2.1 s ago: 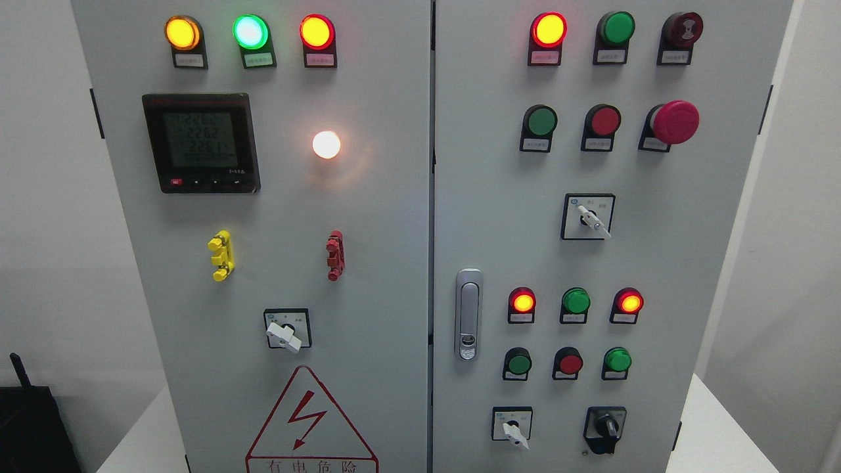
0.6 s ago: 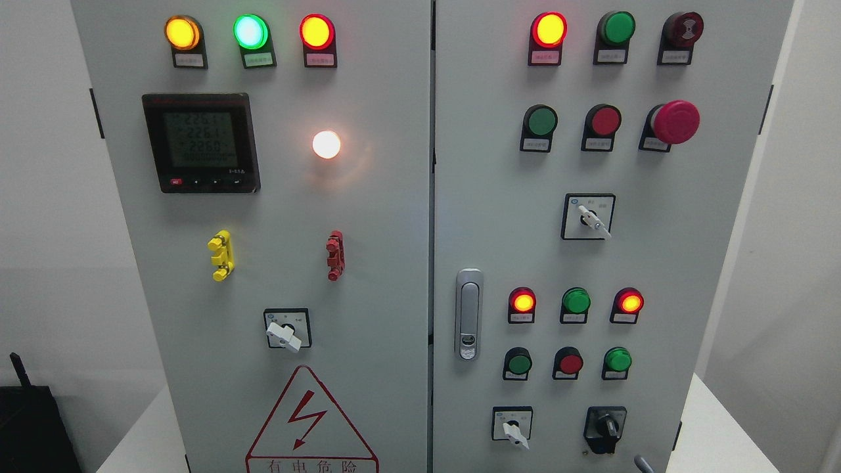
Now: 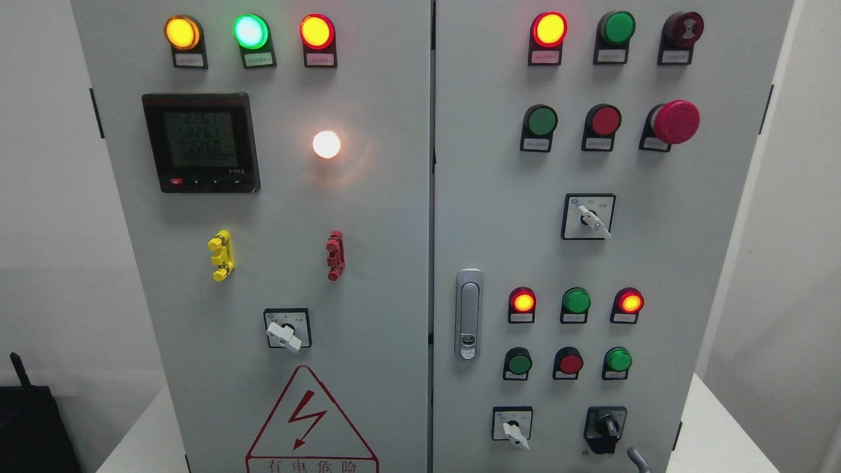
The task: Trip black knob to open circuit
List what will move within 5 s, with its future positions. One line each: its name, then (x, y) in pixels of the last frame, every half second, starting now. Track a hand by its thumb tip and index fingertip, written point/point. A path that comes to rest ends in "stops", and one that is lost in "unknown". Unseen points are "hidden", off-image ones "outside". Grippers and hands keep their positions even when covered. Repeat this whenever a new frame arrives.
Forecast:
right robot hand: (612, 472)/(631, 451) (606, 472)/(624, 448) (601, 472)/(618, 445) (597, 472)/(615, 445) (594, 472)/(612, 445) (592, 472)/(610, 445) (589, 472)/(607, 445) stops

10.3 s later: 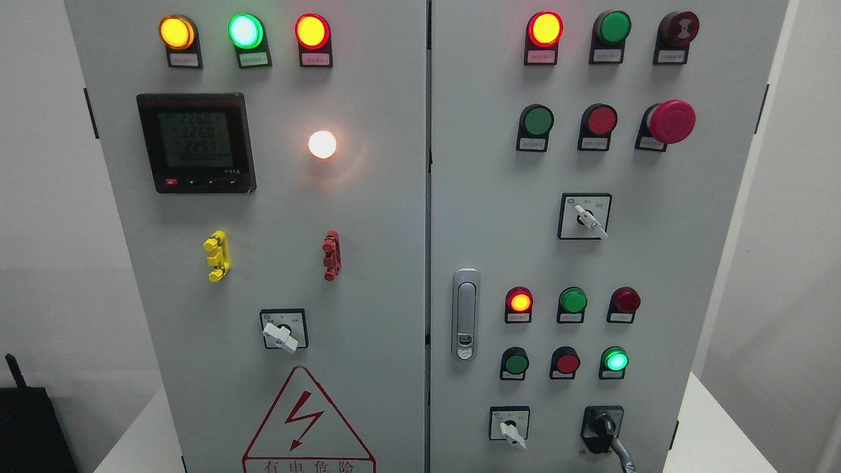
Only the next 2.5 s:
right robot hand: (597, 472)/(615, 441) (601, 472)/(618, 444) (605, 472)/(623, 448) (611, 472)/(629, 460) outside outside

